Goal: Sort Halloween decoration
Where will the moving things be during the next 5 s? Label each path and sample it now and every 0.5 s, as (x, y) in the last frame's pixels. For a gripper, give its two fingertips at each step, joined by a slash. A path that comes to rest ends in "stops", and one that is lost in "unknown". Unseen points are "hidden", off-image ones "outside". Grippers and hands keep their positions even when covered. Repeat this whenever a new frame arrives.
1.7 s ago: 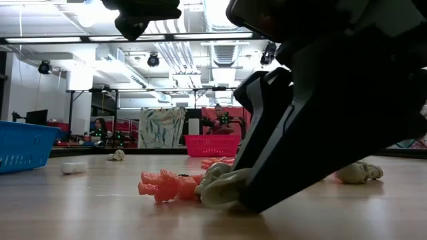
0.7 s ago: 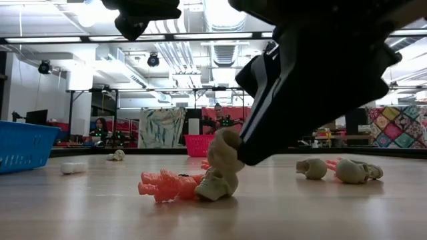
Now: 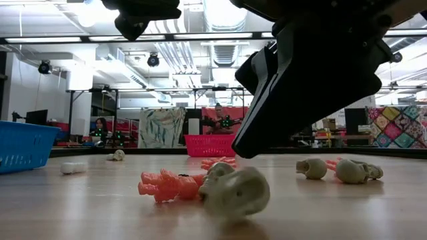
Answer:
beige toy skull: (238, 194) (240, 197) (243, 200) (243, 200) (242, 199) (238, 198) (267, 161) (298, 126) hidden hidden hidden
robot's right gripper: (245, 148)/(245, 148) (241, 119)/(237, 121) (257, 168)/(220, 168) (258, 190)/(226, 185) (243, 218)/(213, 208) (240, 222)/(221, 215) (252, 200)/(236, 199) (346, 99)/(330, 107) outside outside outside

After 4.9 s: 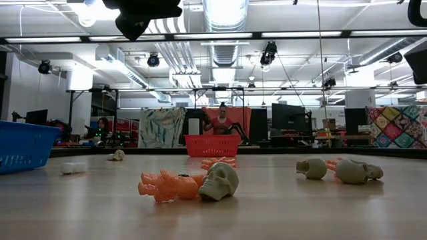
small white decoration: (73, 168) (73, 168) (73, 168) (73, 168) (73, 168) (73, 168) (73, 168) (73, 168) (73, 168) (72, 168) (83, 161)
robot's left gripper: (179, 11)/(178, 3) (179, 11)/(178, 3) (175, 19)/(175, 9) (177, 54)/(179, 45) (147, 112)/(152, 106) (96, 140)/(99, 142) (87, 146)/(92, 149) (81, 155)/(88, 160) (80, 163)/(87, 168) (84, 168)/(88, 172) (90, 167)/(91, 168)
robot's right gripper: outside outside (385, 54)/(373, 56) (315, 11)/(311, 12) (306, 21)/(303, 22) (299, 22)/(297, 22) (301, 30)/(299, 30) (301, 33)/(299, 33) stops

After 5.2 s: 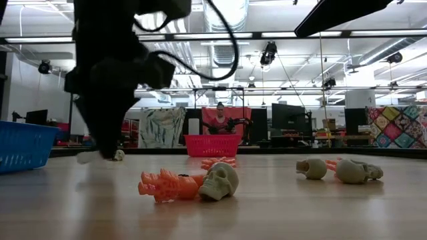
small white decoration: (91, 157) (115, 92) (67, 53) hidden hidden hidden hidden hidden hidden hidden hidden
robot's left gripper: (108, 155)/(108, 155) (130, 93)/(130, 93) (83, 56)/(83, 56) (9, 89)/(9, 89) outside outside outside (34, 87)/(34, 87) (90, 81)/(90, 82) (135, 84)/(133, 85) (154, 84)/(152, 84)
robot's right gripper: (299, 35)/(297, 35) (299, 36)/(297, 36) (298, 35)/(296, 35) (297, 35)/(296, 35) (295, 35)/(294, 35) (296, 35)/(294, 35) (295, 35)/(294, 35) (290, 42)/(288, 42) (278, 53)/(277, 54) (236, 57)/(236, 60) (229, 52)/(228, 55)

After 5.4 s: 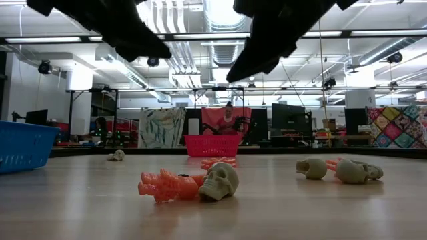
orange skeleton hand: (224, 162) (224, 162) (224, 162) (224, 162) (224, 162) (223, 154) (219, 136) (216, 121) (213, 123) (211, 125) hidden
robot's left gripper: (170, 56)/(168, 53) (178, 40)/(178, 37) stops
robot's right gripper: (230, 76)/(229, 79) (231, 111)/(231, 113) (234, 110)/(232, 114) (228, 141)/(225, 141) (228, 166)/(227, 164) (228, 170)/(227, 168) (225, 153)/(225, 153) (220, 118)/(219, 118) (213, 103)/(213, 103) (206, 118)/(206, 118) (213, 127)/(214, 127)

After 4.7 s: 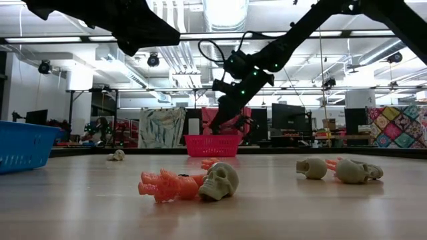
orange skeleton hand: (211, 165) (211, 165) (211, 165) (211, 165) (211, 165) (211, 165) (211, 165) (211, 165) (211, 165) (211, 165) (221, 106)
robot's left gripper: (178, 41)/(178, 37) (178, 41)/(178, 37) (178, 41)/(179, 37) (178, 40)/(179, 36) (178, 40)/(179, 35) (187, 35)/(187, 29) (212, 82)/(210, 79) (224, 132)/(222, 133) (217, 156)/(210, 160) (213, 170)/(210, 172) (222, 131)/(222, 131)
robot's right gripper: (211, 125)/(211, 125) (213, 127)/(214, 126) (223, 107)/(225, 109) (239, 90)/(238, 96) (292, 79)/(286, 87) (349, 87)/(341, 92) (325, 74)/(319, 77) (293, 64)/(288, 68) (275, 48)/(270, 53) (272, 49)/(268, 53) (247, 14)/(244, 18)

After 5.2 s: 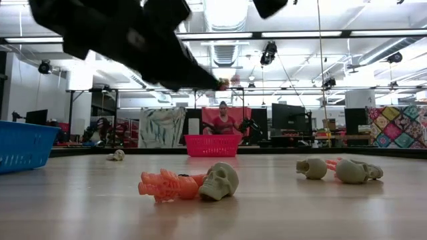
orange skeleton hand: (225, 83) (207, 14) (204, 2) hidden hidden (200, 12) (210, 57) (222, 101) (223, 119) hidden hidden
robot's left gripper: (219, 87)/(219, 87) (199, 9)/(199, 9) (201, 9)/(201, 9) outside outside (200, 11)/(199, 2) (195, 63)/(198, 54) (181, 49)/(183, 39) (168, 52)/(171, 43) (166, 54)/(170, 46) (153, 70)/(156, 68)
robot's right gripper: outside outside outside outside outside outside (208, 54)/(208, 55) (222, 98)/(223, 98) (221, 117)/(222, 117) (221, 116)/(223, 116) (224, 100)/(225, 101)

